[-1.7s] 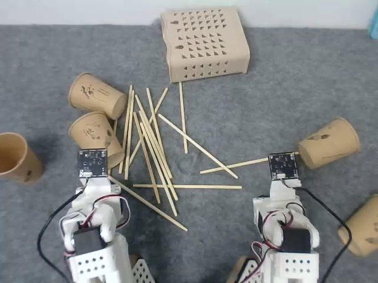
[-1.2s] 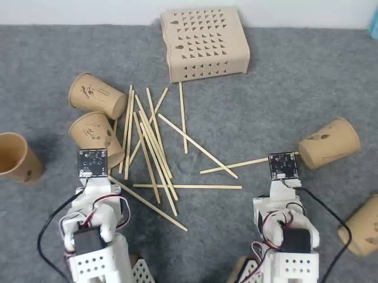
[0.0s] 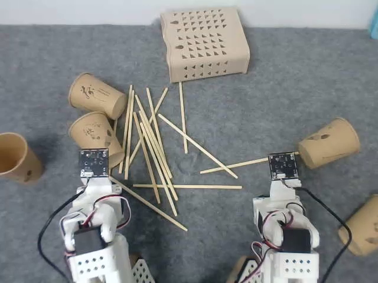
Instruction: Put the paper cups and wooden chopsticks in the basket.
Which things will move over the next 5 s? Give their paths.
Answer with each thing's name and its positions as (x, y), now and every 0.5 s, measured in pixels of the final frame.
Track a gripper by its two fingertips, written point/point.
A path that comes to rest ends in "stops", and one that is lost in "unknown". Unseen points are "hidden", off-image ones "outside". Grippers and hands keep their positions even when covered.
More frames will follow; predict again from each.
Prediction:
beige perforated basket: (205, 45) (205, 45) (205, 45) (205, 45) (205, 45) (204, 42) (202, 37) (201, 34) (201, 39) stops
left gripper: (102, 189)/(108, 189) (100, 154)/(113, 154) (106, 124)/(126, 124) (130, 97)/(156, 100) (157, 78)/(188, 84) (166, 66)/(198, 70) (167, 60)/(202, 65) (166, 55)/(199, 60) (143, 53)/(169, 52) (131, 66)/(145, 58) (151, 77)/(163, 70)
right gripper: (269, 195)/(273, 195) (280, 189)/(285, 190) (287, 187)/(292, 188) stops

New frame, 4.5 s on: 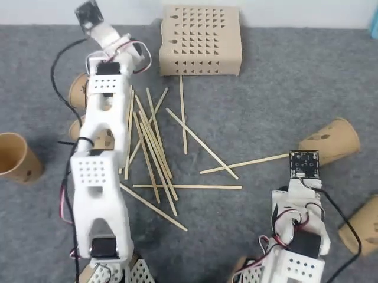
beige perforated basket: (201, 41) (201, 41) (214, 41) (217, 44) stops
wooden chopstick: (202, 144) (202, 144) (206, 143) (209, 142) stops
wooden chopstick: (183, 113) (183, 113) (187, 114) (191, 115) stops
left gripper: (131, 66)/(145, 58) (151, 77)/(163, 70) (176, 87)/(186, 83) (196, 87)/(205, 85) (192, 77)/(202, 78) (185, 75)/(197, 78) (171, 84)/(187, 88) (174, 86)/(194, 91) (183, 82)/(203, 87) (187, 74)/(206, 79) (196, 68)/(214, 72)

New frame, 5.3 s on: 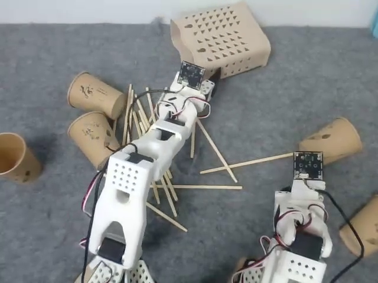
beige perforated basket: (220, 42) (213, 46) (224, 60) (224, 74) (211, 87) (207, 91) (210, 87) (211, 84) (210, 84) (210, 86) (214, 89)
wooden chopstick: (210, 141) (213, 140) (213, 140) (213, 140) (211, 140) (204, 140) (199, 142) (194, 144) stops
wooden chopstick: (194, 116) hidden hidden hidden hidden hidden hidden (169, 116) stops
left gripper: (204, 64)/(220, 68) (227, 67)/(234, 68) (240, 73)/(248, 75) (242, 85)/(250, 88) (228, 102)/(236, 105) (223, 103)/(237, 107) (225, 92)/(257, 100) (227, 84)/(271, 100) (228, 90)/(267, 127) (230, 99)/(259, 136) (232, 99)/(241, 105)

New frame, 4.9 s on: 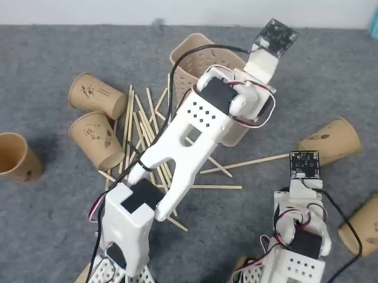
beige perforated basket: (215, 90) (210, 87) (207, 83) (208, 83) (209, 86) (209, 86) (209, 86) (209, 86) (209, 82) (212, 75) (215, 73)
left gripper: (233, 100)/(242, 107) (229, 93)/(236, 96) (225, 84)/(232, 86) (225, 86)/(232, 90) (226, 88)/(242, 97) (227, 78)/(264, 98) (211, 94)/(234, 112) (216, 130)/(229, 140) (229, 127)/(240, 133) (241, 110)/(253, 116) (253, 91)/(265, 97)

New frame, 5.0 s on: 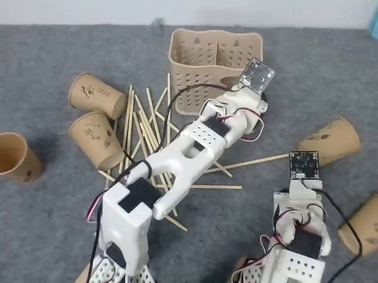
brown paper cup: (330, 143) (330, 143) (330, 143) (330, 143) (330, 143) (330, 143) (330, 143) (329, 144) (323, 144) (309, 148) (297, 156)
left gripper: (253, 91)/(265, 97) (192, 97)/(207, 98) (130, 103)/(150, 99) (99, 125)/(115, 121) (75, 152)/(86, 148) (51, 178)/(57, 175) (46, 184)/(51, 181) stops
right gripper: (287, 188)/(292, 189) (287, 188)/(292, 189) (287, 188)/(292, 189) (296, 189)/(301, 191) (306, 190)/(312, 192) (317, 191)/(324, 194) (329, 175)/(336, 178) (342, 153)/(349, 157) (338, 139)/(344, 144) (312, 142)/(318, 146) (292, 152)/(298, 153)

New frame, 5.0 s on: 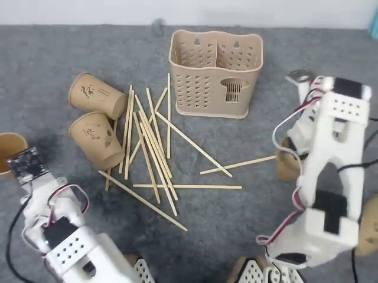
brown paper cup: (297, 156) (294, 157) (292, 158) (292, 160) (293, 161) (293, 163) (297, 155) (294, 127) (270, 84) (253, 57) (242, 50)
right gripper: (292, 152)/(298, 153) (293, 158)/(301, 154) (311, 162)/(321, 154) (309, 162)/(320, 155) (308, 163)/(318, 156) (307, 163)/(317, 157) (311, 152)/(317, 149) (308, 119)/(314, 116) (284, 73)/(289, 70) (266, 45)/(272, 42) (253, 39)/(258, 36)

